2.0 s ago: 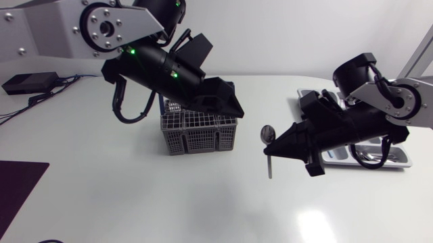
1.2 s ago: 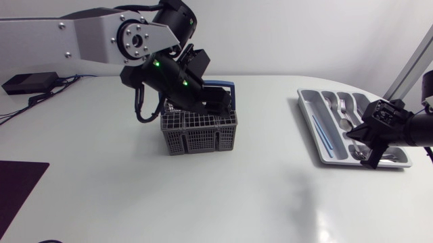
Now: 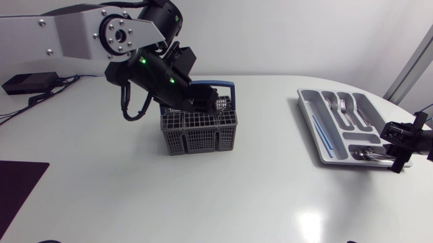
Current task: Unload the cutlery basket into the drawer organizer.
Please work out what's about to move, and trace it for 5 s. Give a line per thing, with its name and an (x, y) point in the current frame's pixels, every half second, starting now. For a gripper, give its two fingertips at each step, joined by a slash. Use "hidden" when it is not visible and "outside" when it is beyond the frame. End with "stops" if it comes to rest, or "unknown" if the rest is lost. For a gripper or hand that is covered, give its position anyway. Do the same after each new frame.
robot's left gripper: (193, 115)/(217, 119) (188, 115)/(213, 119) (181, 121)/(205, 126) (175, 123)/(199, 128) (167, 123)/(192, 128) (166, 126)/(190, 130) (161, 126)/(186, 131) (160, 127)/(185, 132) (159, 126)/(183, 131) (163, 129)/(187, 134) (168, 133)/(188, 145)
robot's right gripper: (383, 148)/(387, 140) (362, 141)/(370, 128) (299, 126)/(310, 113) (243, 122)/(258, 113) (227, 112)/(250, 107) (225, 102)/(254, 100) (209, 97)/(238, 104) (211, 100)/(230, 107) (211, 106)/(226, 113) stops

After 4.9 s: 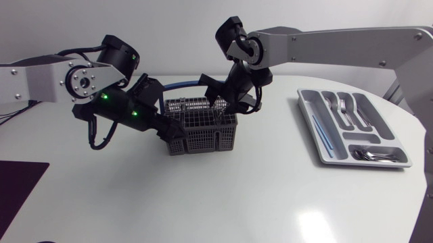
small metal spoon: (220, 119) (220, 119) (220, 119) (219, 119) (219, 118) (219, 115) (219, 108) (222, 92) (233, 76) (273, 86) (325, 104)
robot's left gripper: (168, 132)/(188, 142) (173, 129)/(192, 143) (174, 129)/(193, 144) (173, 129)/(193, 145) (173, 129)/(193, 145) (174, 130)/(194, 146) (174, 130)/(193, 146) (173, 129)/(193, 145) (172, 130)/(192, 146) (165, 138)/(187, 153) (160, 136)/(183, 151)
robot's right gripper: (212, 106)/(227, 113) (213, 107)/(227, 114) (217, 108)/(226, 112) (217, 110)/(221, 112) (219, 111)/(219, 111) (220, 106)/(220, 106) (218, 100)/(218, 100) (221, 86)/(221, 86) (233, 60)/(233, 60) (277, 71)/(277, 71) (324, 102)/(324, 102)

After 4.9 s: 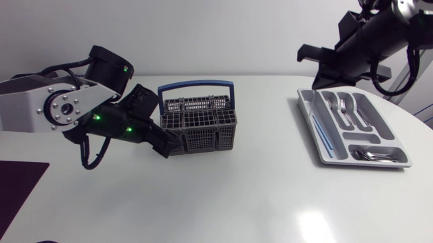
small metal spoon: (313, 99) (363, 120) (394, 135) (386, 149) (382, 154) stops
robot's left gripper: (161, 136)/(183, 151) (157, 136)/(180, 151) (153, 135)/(177, 150) (149, 136)/(173, 150) (142, 140)/(166, 153) (129, 138)/(154, 148) (120, 138)/(145, 146) (127, 136)/(152, 143) (135, 129)/(158, 135) (142, 127)/(164, 133) (143, 126)/(165, 132)
robot's right gripper: (313, 90)/(313, 90) (359, 119)/(359, 119) (389, 130)/(389, 130) (381, 145)/(381, 145) (373, 154)/(392, 151) (350, 146)/(383, 141) (290, 126)/(319, 125) (264, 113)/(287, 113) (249, 114)/(252, 114) (237, 120)/(237, 120) (237, 122)/(237, 122)

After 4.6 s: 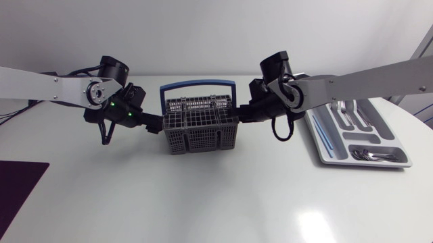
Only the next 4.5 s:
robot's left gripper: (143, 127)/(165, 133) (142, 126)/(165, 132) (142, 126)/(165, 132) (146, 125)/(168, 132) (145, 126)/(167, 132) (135, 122)/(159, 128) (123, 118)/(148, 124) (110, 118)/(137, 124) (97, 128)/(126, 133) (90, 138)/(119, 144)
robot's right gripper: (237, 120)/(237, 120) (237, 124)/(237, 124) (238, 128)/(238, 128) (242, 127)/(242, 127) (244, 126)/(248, 126) (246, 124)/(262, 123) (267, 115)/(291, 112) (305, 105)/(334, 102) (333, 107)/(366, 103) (344, 118)/(380, 113)

